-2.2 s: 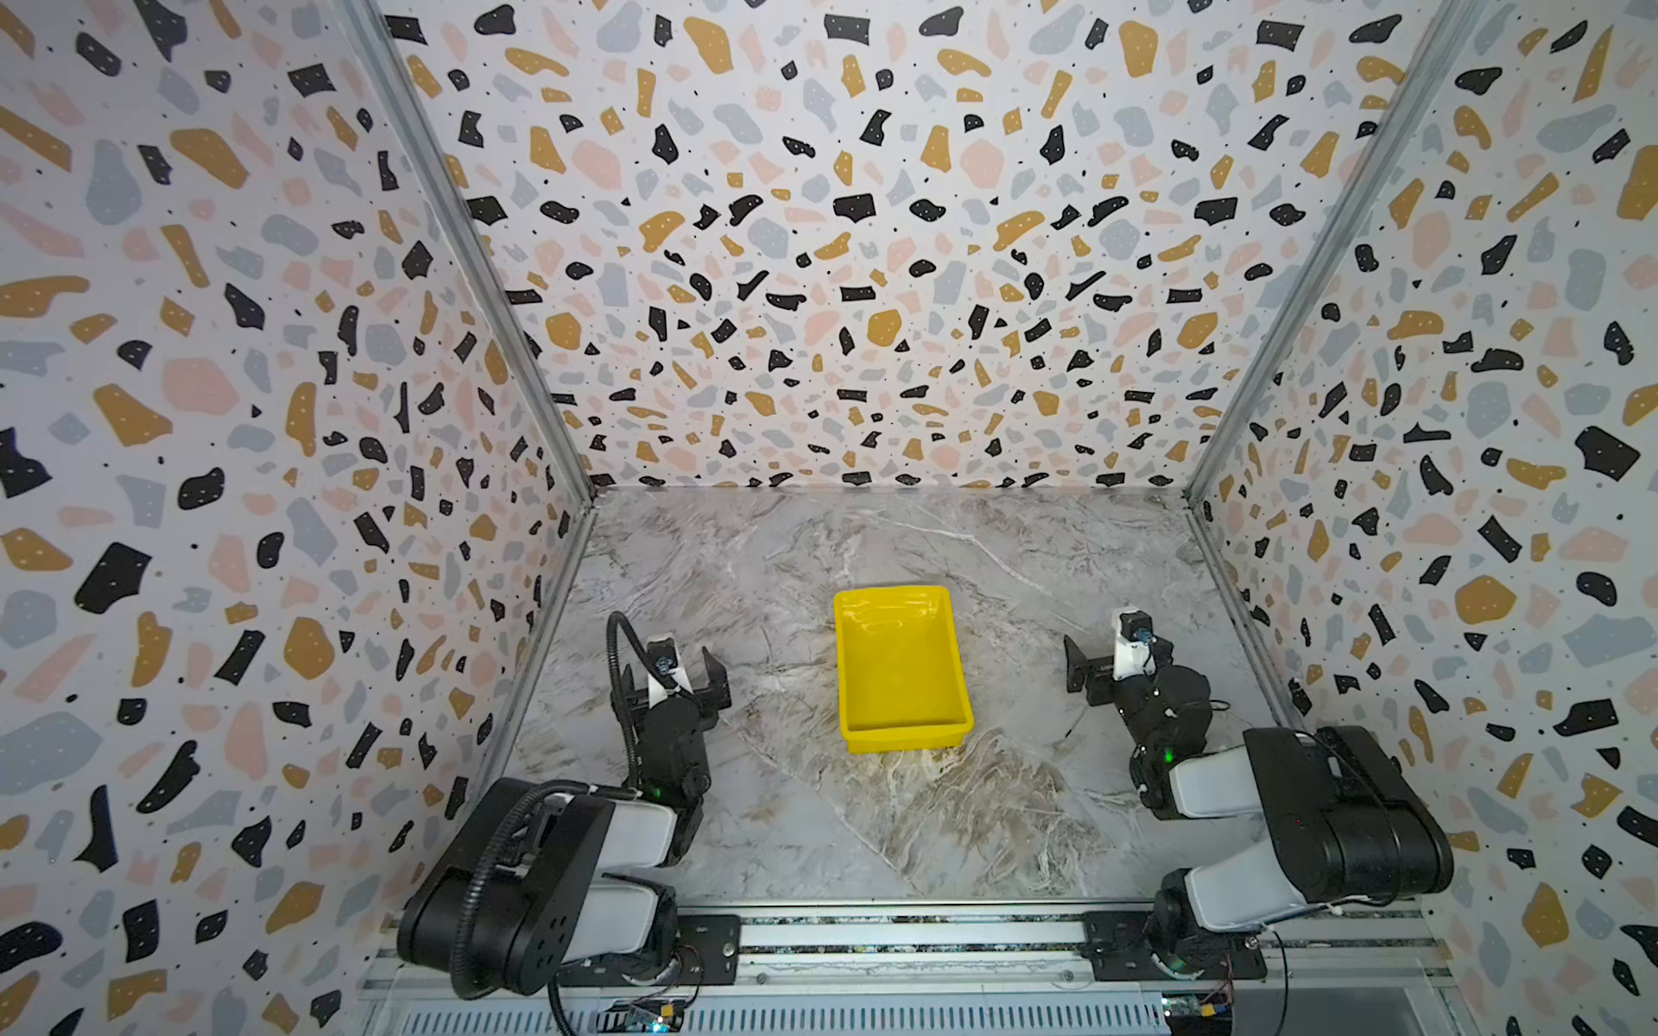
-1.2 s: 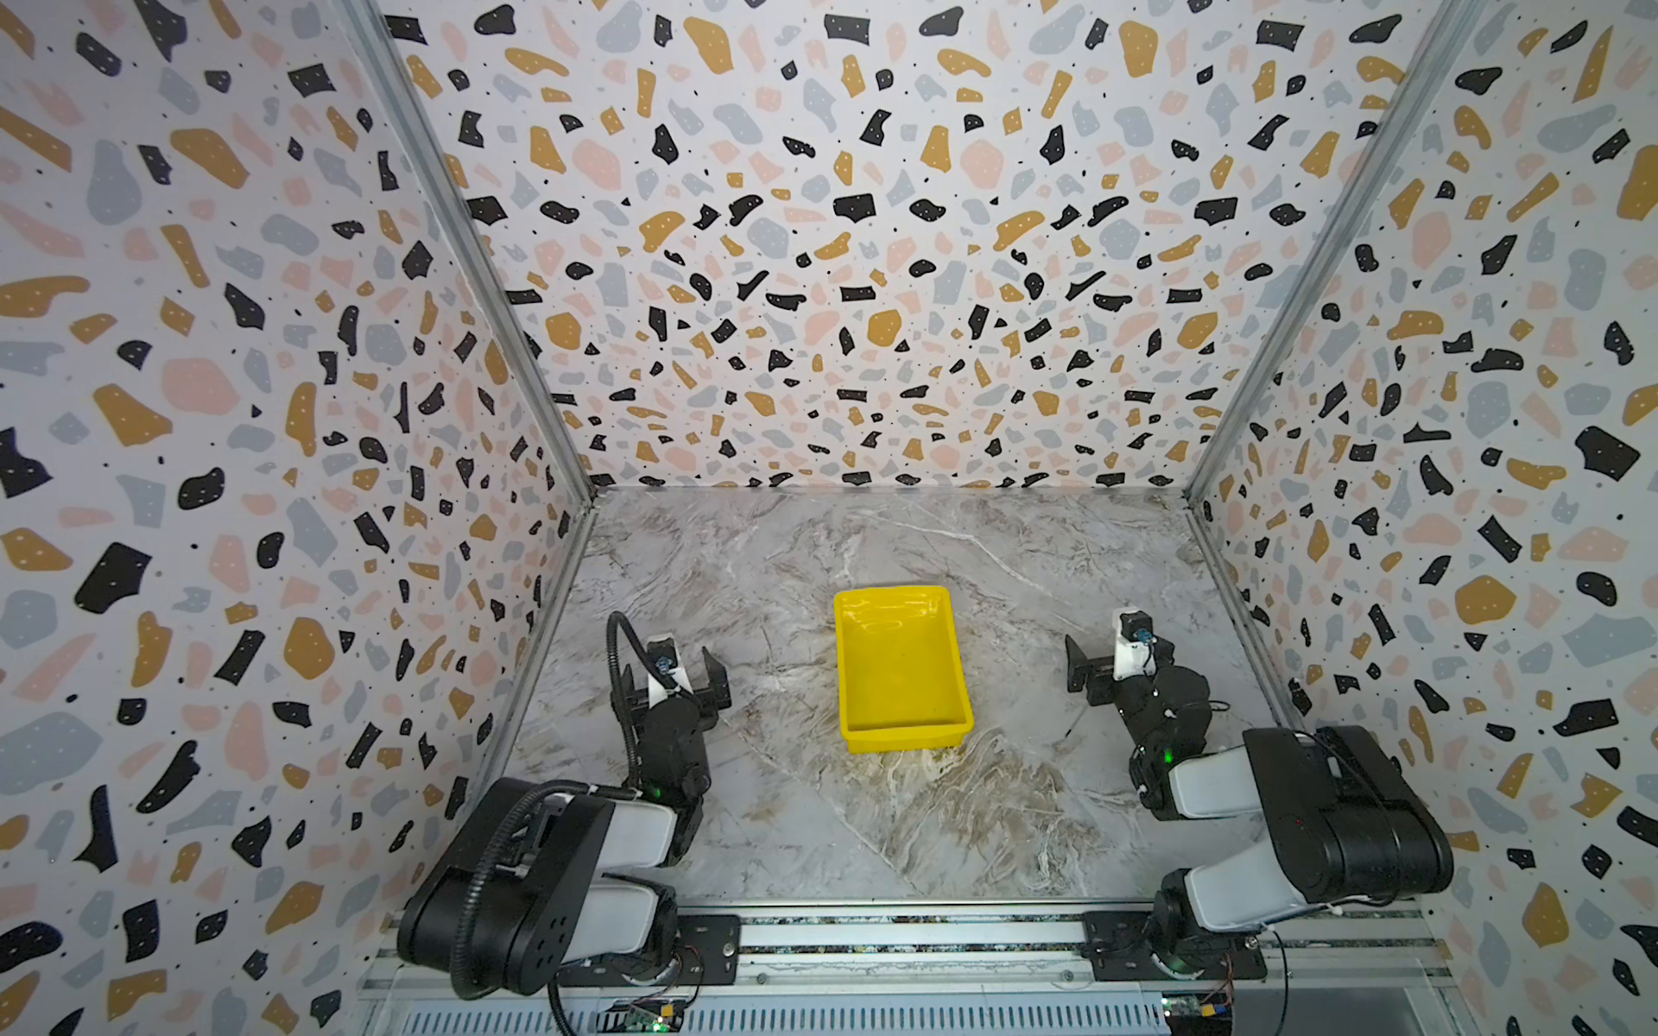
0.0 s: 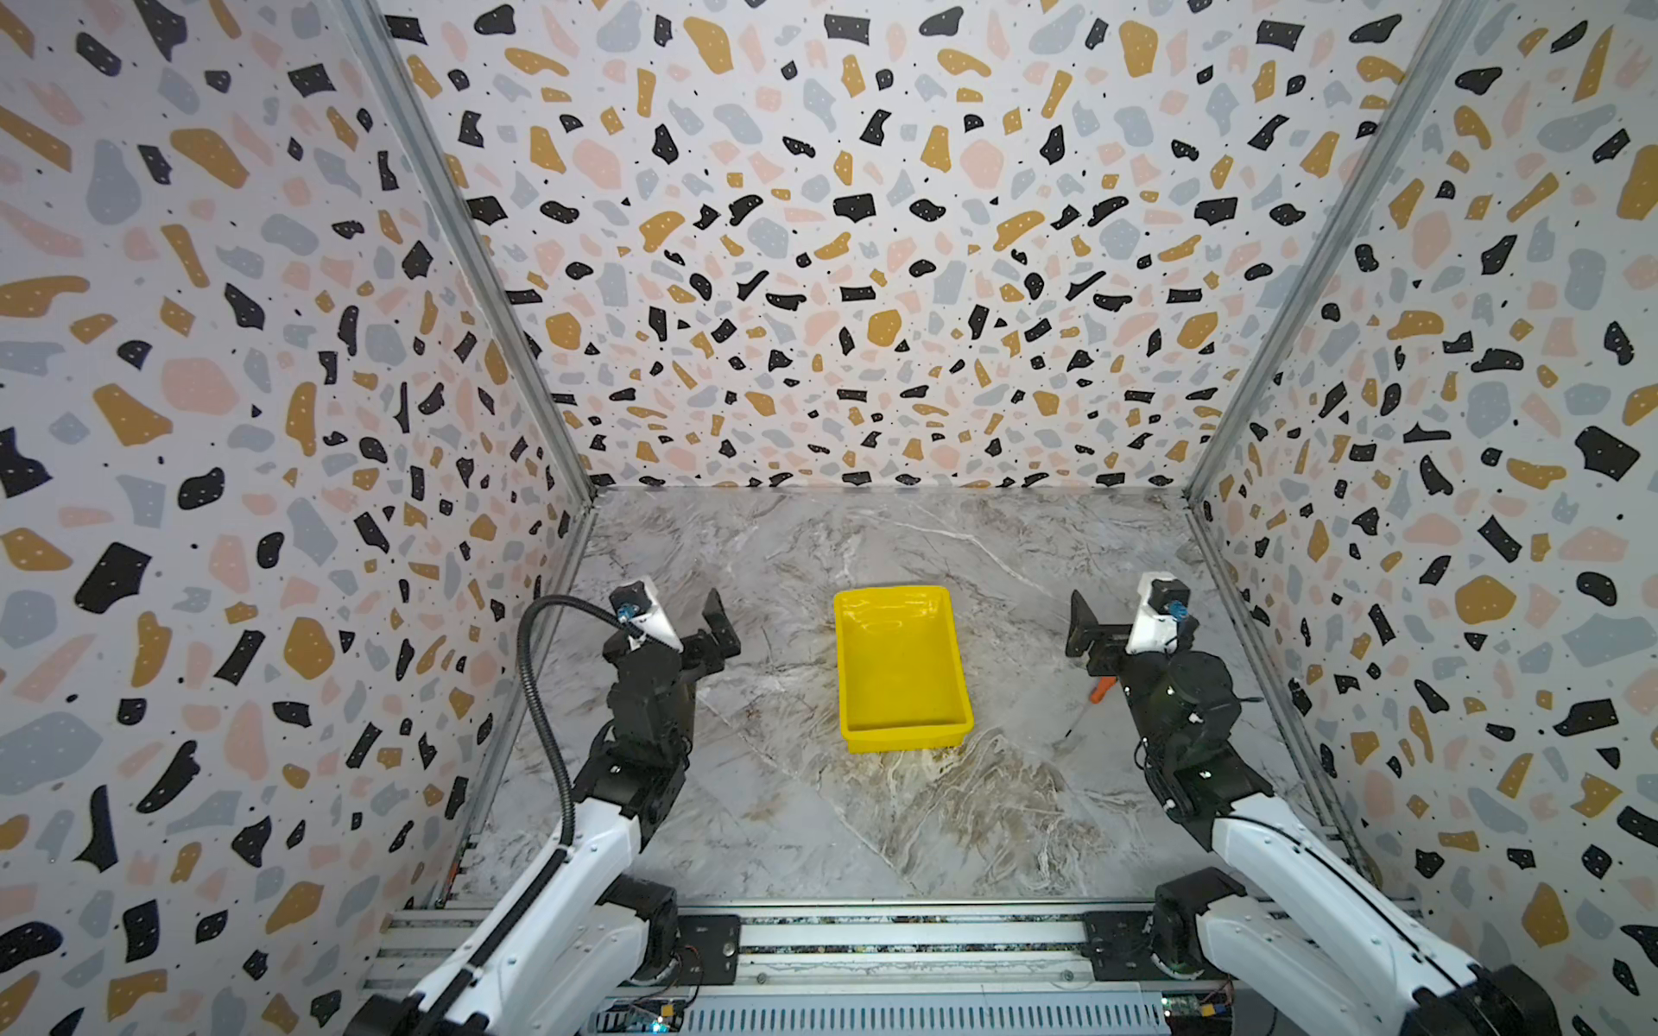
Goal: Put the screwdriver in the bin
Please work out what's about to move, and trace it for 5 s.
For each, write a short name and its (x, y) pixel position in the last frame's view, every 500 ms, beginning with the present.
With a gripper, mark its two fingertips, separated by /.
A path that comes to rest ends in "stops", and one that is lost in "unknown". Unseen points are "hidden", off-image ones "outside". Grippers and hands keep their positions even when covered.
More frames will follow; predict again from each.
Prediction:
orange-handled screwdriver: (1093, 697) (1093, 697) (1093, 697) (1093, 697) (1093, 697) (1093, 697) (1093, 697) (1093, 697) (1093, 697) (1066, 683) (1002, 664)
left gripper: (637, 593)/(712, 588) (650, 663)/(718, 660) (647, 673)/(711, 672) (641, 682)/(704, 676) (637, 686)/(702, 676) (637, 686)/(702, 676) (637, 686)/(702, 676) (637, 686)/(702, 676) (632, 693)/(696, 680) stops
right gripper: (1075, 588)/(1163, 591) (1101, 694)/(1166, 699) (1096, 692)/(1162, 698) (1097, 667)/(1154, 681) (1096, 645)/(1142, 671) (1093, 660)/(1131, 684) (1095, 666)/(1125, 685) (1097, 670)/(1120, 684) (1098, 671)/(1119, 684) (1066, 660)/(1087, 670) (994, 647)/(1014, 651)

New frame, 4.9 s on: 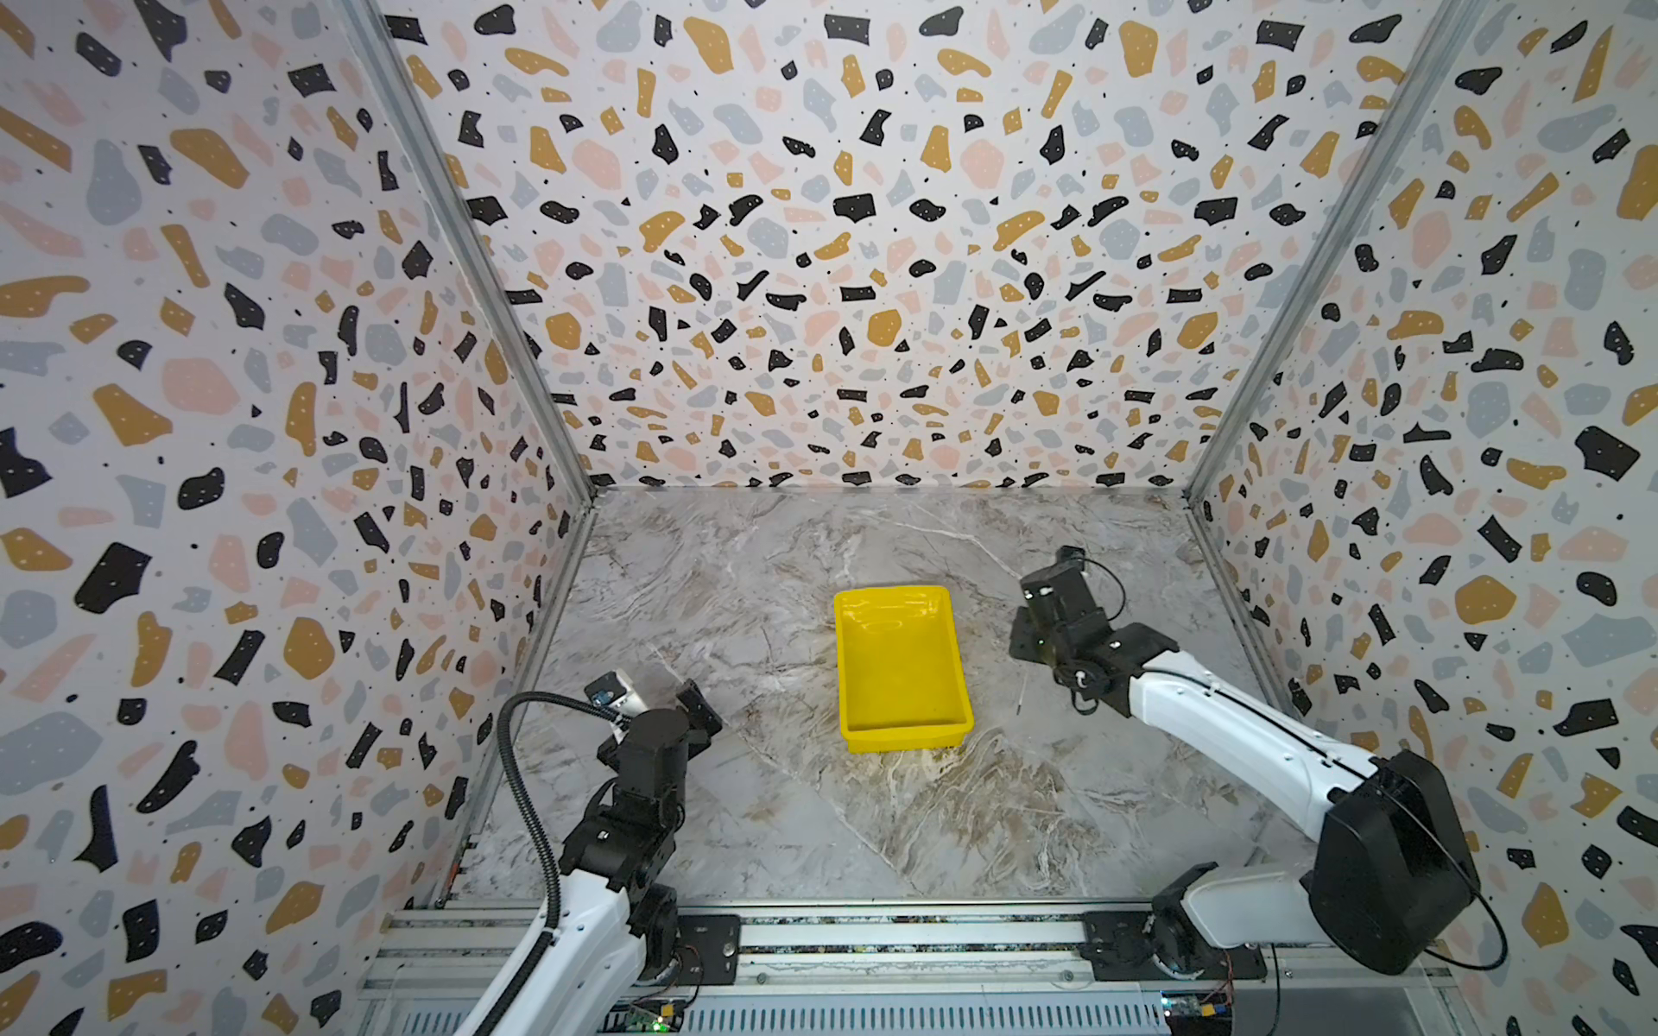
orange-handled screwdriver: (1026, 663) (909, 666) (896, 673) stops
right gripper: (1018, 645)/(1039, 650) (896, 655)/(917, 655) (881, 660)/(901, 658) (883, 650)/(904, 647) (881, 650)/(901, 650) (888, 643)/(928, 641) (969, 629)/(1022, 626) (1034, 644)/(1112, 632) (1080, 635)/(1160, 638) (1093, 647)/(1171, 653) (1070, 645)/(1150, 642)

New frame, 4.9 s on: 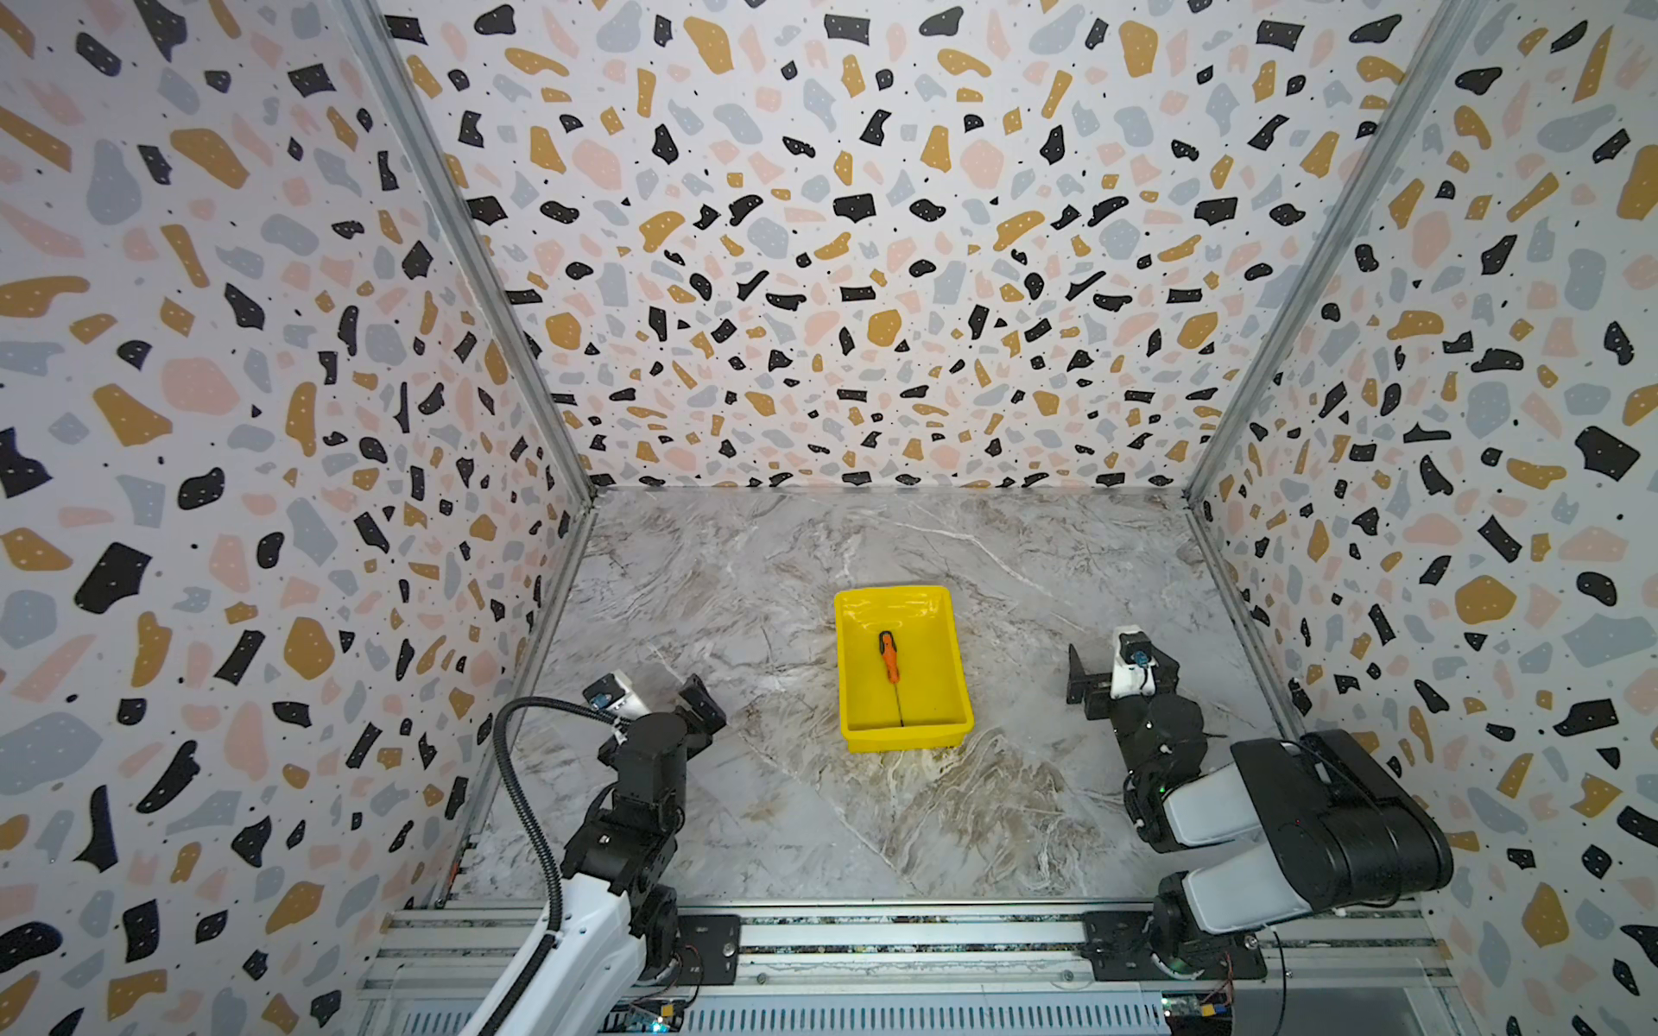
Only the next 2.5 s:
left gripper: (624, 692)/(692, 673) (611, 650)/(684, 627) (619, 673)/(697, 655) (621, 657)/(701, 642) stops

